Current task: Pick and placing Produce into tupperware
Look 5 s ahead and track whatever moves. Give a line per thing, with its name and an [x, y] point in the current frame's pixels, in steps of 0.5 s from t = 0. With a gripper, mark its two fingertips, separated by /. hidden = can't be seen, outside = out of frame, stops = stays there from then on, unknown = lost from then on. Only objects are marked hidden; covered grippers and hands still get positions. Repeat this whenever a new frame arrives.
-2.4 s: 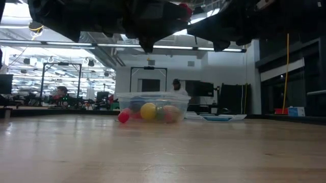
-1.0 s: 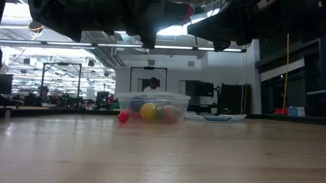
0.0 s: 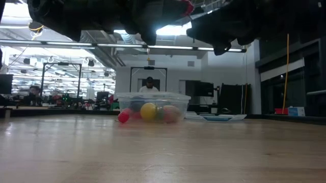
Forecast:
dark red berry: [186, 8] [171, 12] [156, 15] [135, 8] [130, 19] [137, 43] [154, 67] [158, 79] [158, 87] [167, 100] [173, 107]
robot's left gripper: [186, 10]/[186, 10] [184, 20]/[184, 19] [165, 20]/[165, 20] [136, 6]/[136, 6] [130, 19]/[130, 19] [137, 46]/[137, 45] [154, 73]/[154, 73] [163, 85]/[163, 85] [157, 89]/[157, 89] [155, 99]/[155, 99] [154, 101]/[154, 101]
robot's right gripper: [191, 23]/[186, 31] [190, 46]/[187, 51] [195, 59]/[191, 64] [196, 63]/[192, 67] [196, 62]/[192, 67] [195, 63]/[191, 67] [186, 72]/[185, 73] [180, 74]/[181, 74] stops

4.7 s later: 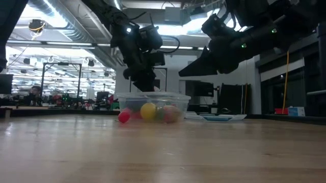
robot's left gripper: [155, 100]/[155, 100] [153, 100]/[153, 101] [160, 93]/[158, 94] [163, 57]/[163, 55] [134, 48]/[134, 46] [106, 62]/[105, 60] [104, 88]/[104, 87] [112, 100]/[115, 97] [123, 96]/[124, 96] [125, 113]/[125, 118] [127, 116]/[128, 119]
robot's right gripper: [179, 74]/[180, 75] [179, 75]/[180, 75] [179, 75]/[181, 75] [180, 78]/[182, 77] [181, 79]/[182, 78] [181, 79]/[182, 79] [181, 78]/[182, 79] [181, 79]/[182, 79] [181, 79]/[182, 79] [182, 82]/[184, 82] [183, 83]/[184, 82]

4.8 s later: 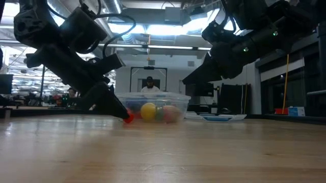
robot's left gripper: [127, 113]/[128, 118] [128, 117]/[129, 120] [128, 118]/[128, 121] [128, 119]/[128, 120] [128, 120]/[128, 120] [128, 120]/[128, 120] [147, 91]/[147, 90] [150, 77]/[147, 73] [150, 74]/[145, 68] [134, 64]/[122, 55] [117, 60]/[99, 48]
robot's right gripper: [183, 83]/[184, 82] [183, 83]/[184, 82] [183, 83]/[184, 82] [183, 83]/[184, 83] [183, 84]/[185, 84] [188, 87]/[187, 88] [225, 58]/[221, 63] [277, 15]/[271, 37] outside outside outside

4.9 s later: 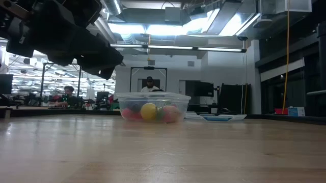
robot's left gripper: [120, 60]/[103, 48] [116, 64]/[98, 53] [117, 65]/[99, 55] [117, 65]/[99, 55] [117, 66]/[98, 57] [115, 70]/[96, 62] stops

